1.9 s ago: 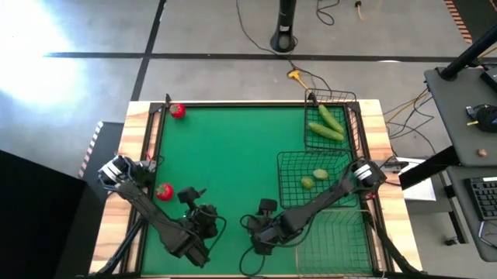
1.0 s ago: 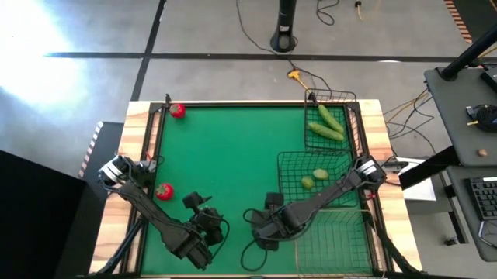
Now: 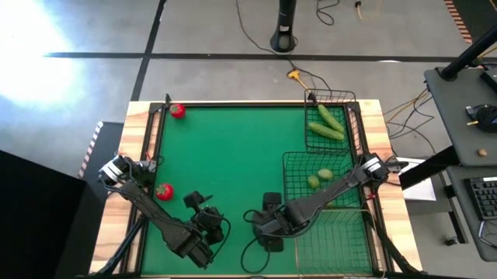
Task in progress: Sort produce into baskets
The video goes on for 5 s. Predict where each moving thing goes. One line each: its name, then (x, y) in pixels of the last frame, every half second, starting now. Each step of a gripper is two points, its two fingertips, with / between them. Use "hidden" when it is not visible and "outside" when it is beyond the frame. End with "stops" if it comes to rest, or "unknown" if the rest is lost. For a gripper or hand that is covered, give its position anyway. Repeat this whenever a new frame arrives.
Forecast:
red tomato: hidden hidden hidden hidden hidden (329, 247) hidden (333, 226) (331, 224) (332, 227) (333, 229)
robot's left gripper: (213, 196)/(223, 213) (213, 196)/(223, 213) (214, 194)/(224, 211) (214, 194)/(225, 210) (217, 196)/(228, 213) (225, 202)/(236, 220) (228, 199)/(240, 217) (211, 187)/(221, 203) (201, 195)/(204, 213) (205, 186)/(207, 204) (186, 170)/(190, 186)
robot's right gripper: (263, 234)/(263, 212) (268, 233)/(261, 214) (274, 233)/(267, 214) (273, 230)/(267, 213) (276, 242)/(272, 225) (323, 261)/(329, 244) (335, 242)/(348, 235) (324, 236)/(339, 233) (325, 242)/(345, 240) (319, 216)/(340, 213) (284, 165)/(300, 153)

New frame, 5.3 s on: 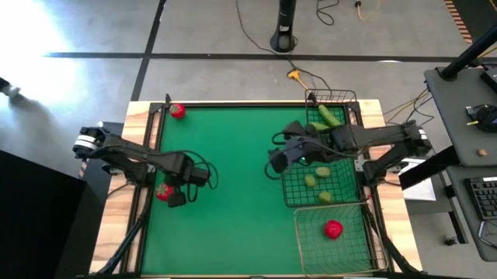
red tomato: (164, 191) (164, 191) (164, 191) (186, 183) (208, 174) (240, 135) (245, 133) (253, 136) (256, 135) (250, 133) hidden
robot's left gripper: (171, 177)/(174, 196) (165, 181)/(167, 199) (163, 184)/(164, 202) (164, 184)/(165, 199) (209, 155)/(211, 170) (238, 128)/(246, 138) (242, 132)/(249, 141) (244, 130)/(253, 141) (242, 118)/(251, 130) (232, 125)/(238, 139) (226, 137)/(225, 156)
robot's right gripper: (269, 151)/(284, 139) (258, 149)/(273, 137) (256, 156)/(271, 144) (256, 157)/(271, 145) (257, 159)/(271, 144) (265, 171)/(280, 159) (269, 171)/(285, 160) (268, 166)/(284, 154) (268, 162)/(284, 148) (265, 148)/(282, 136) (253, 135)/(270, 125)

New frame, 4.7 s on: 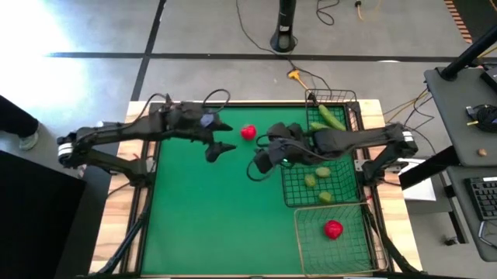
red tomato: (248, 133) hidden hidden hidden (254, 137) (256, 140) (257, 152) (259, 166) (260, 179) (306, 224) hidden
robot's left gripper: (233, 130)/(236, 146) (217, 139)/(215, 160) (200, 145)/(197, 165) (192, 146)/(189, 165) (189, 128)/(194, 146) (191, 128)/(196, 146) (191, 128)/(196, 147) (191, 131)/(193, 151) (186, 130)/(188, 151) (208, 135)/(205, 159) (216, 142)/(212, 165)
robot's right gripper: (256, 149)/(271, 136) (247, 134)/(263, 124) (241, 129)/(257, 123) (248, 131)/(264, 127) (244, 129)/(259, 123) (245, 138)/(260, 131) (247, 143)/(260, 138) (247, 144)/(259, 140) (242, 166)/(253, 158) (295, 237)/(312, 231) (329, 242)/(347, 238)

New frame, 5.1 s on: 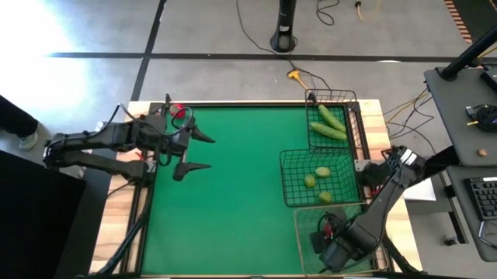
robot's left gripper: (215, 143)/(212, 166) (214, 145)/(210, 167) (214, 145)/(210, 167) (213, 148)/(209, 169) (208, 156)/(205, 175) (198, 129)/(203, 147) (196, 110)/(205, 121) (180, 107)/(195, 113) (170, 106)/(186, 102) (171, 108)/(186, 104) (177, 111)/(192, 111)
robot's right gripper: (329, 242)/(346, 237) (321, 254)/(338, 251) (325, 255)/(345, 250) (318, 234)/(339, 232) (288, 189)/(306, 186) (265, 163)/(281, 156) (262, 140)/(277, 131) (262, 137)/(275, 125) (261, 141)/(273, 129) (260, 145)/(273, 132) (260, 153)/(272, 139)

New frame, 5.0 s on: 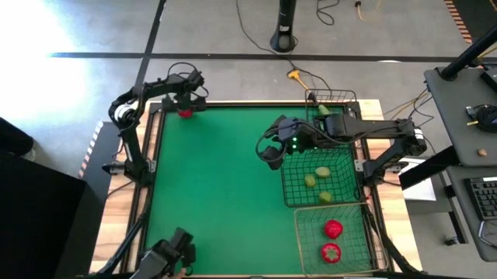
red tomato: (185, 111) (188, 112) (190, 112) (192, 112) (194, 111) (195, 111) (195, 109) (195, 109) (197, 109) stops
robot's left gripper: (177, 111)/(192, 111) (180, 114)/(196, 115) (183, 116)/(198, 119) (187, 117)/(198, 120) (186, 115)/(195, 119) (182, 115)/(193, 123) (181, 106)/(191, 116) (183, 107)/(192, 118) (189, 108)/(199, 119) (194, 105)/(204, 117) (194, 108)/(202, 117)

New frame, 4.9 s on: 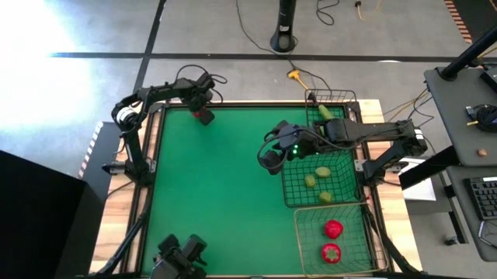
red tomato: (199, 111) (209, 120) (234, 154) (236, 171) (237, 173) (239, 174) (240, 174) (240, 174) (248, 178) (279, 204) (309, 230)
robot's left gripper: (194, 106)/(203, 117) (205, 114)/(212, 123) (234, 150)/(237, 162) (236, 168)/(239, 180) (235, 166)/(239, 181) (221, 163)/(225, 179) (206, 165)/(211, 179) (204, 167)/(210, 180) (204, 167)/(210, 180) (204, 165)/(208, 180) (208, 157)/(210, 173)
robot's right gripper: (259, 159)/(272, 147) (260, 160)/(272, 147) (261, 165)/(270, 148) (257, 193)/(269, 178) (258, 195)/(270, 179) (246, 188)/(254, 169) (237, 177)/(242, 159) (237, 179)/(241, 161) (240, 180)/(244, 164) (247, 179)/(252, 165) (296, 232)/(310, 222)

